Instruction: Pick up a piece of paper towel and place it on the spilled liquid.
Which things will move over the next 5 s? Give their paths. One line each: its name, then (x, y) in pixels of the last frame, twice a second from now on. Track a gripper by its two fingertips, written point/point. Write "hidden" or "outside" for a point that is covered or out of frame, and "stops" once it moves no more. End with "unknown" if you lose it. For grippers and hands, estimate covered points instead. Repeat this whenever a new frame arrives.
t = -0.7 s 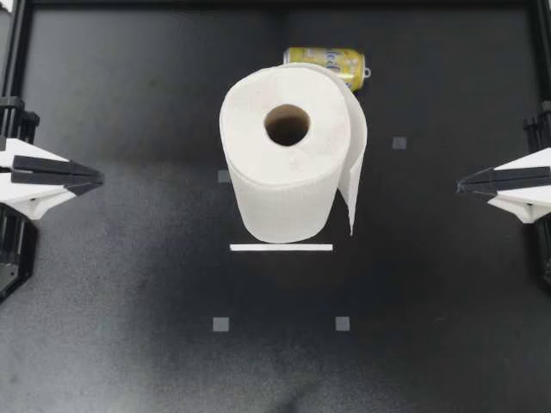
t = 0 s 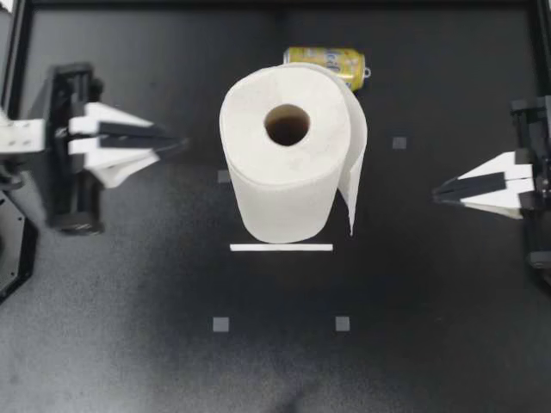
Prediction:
white paper towel sheet: (350, 142) (350, 142) (350, 142) (350, 142) (351, 142) (354, 140) (359, 136) (365, 142) (368, 166) (381, 195) (414, 229)
robot's left gripper: (169, 139)/(169, 142) (251, 113)/(252, 116) (269, 110)/(269, 113) (273, 113)/(273, 117) (272, 113)/(272, 116) (268, 115)/(269, 118) (266, 115)/(267, 118) (266, 117)/(266, 120) (265, 119)/(266, 122) (262, 121)/(263, 124) (261, 117)/(262, 120)
robot's right gripper: (442, 193)/(442, 191) (448, 178)/(448, 176) (434, 200)/(436, 198) (368, 254)/(408, 207) (329, 229)/(388, 187) (341, 186)/(406, 155) (342, 161)/(403, 133) (360, 157)/(360, 156) (379, 174)/(379, 174) (418, 200)/(418, 200) (469, 239)/(469, 239)

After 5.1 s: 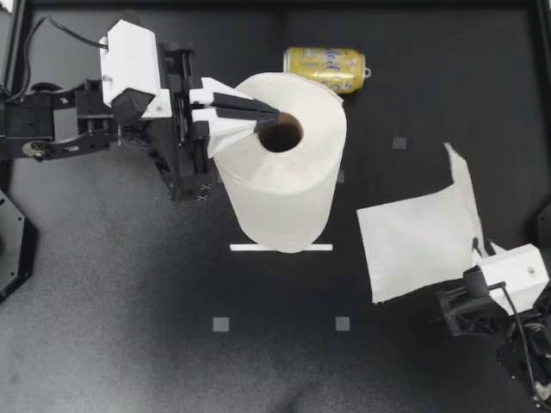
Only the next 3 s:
white paper towel sheet: (422, 236) (415, 184) (433, 129) (424, 107) (406, 95) (394, 85) (392, 81)
robot's left gripper: (261, 118)/(262, 120) (257, 114)/(258, 117) (255, 107)/(256, 110) (245, 108)/(245, 112) (229, 106)/(230, 109) stops
robot's right gripper: (480, 241)/(480, 241) (445, 187)/(445, 187) (466, 134)/(466, 134) (459, 98)/(459, 98) (440, 85)/(440, 85) (420, 74)/(420, 74) (405, 77)/(435, 56)

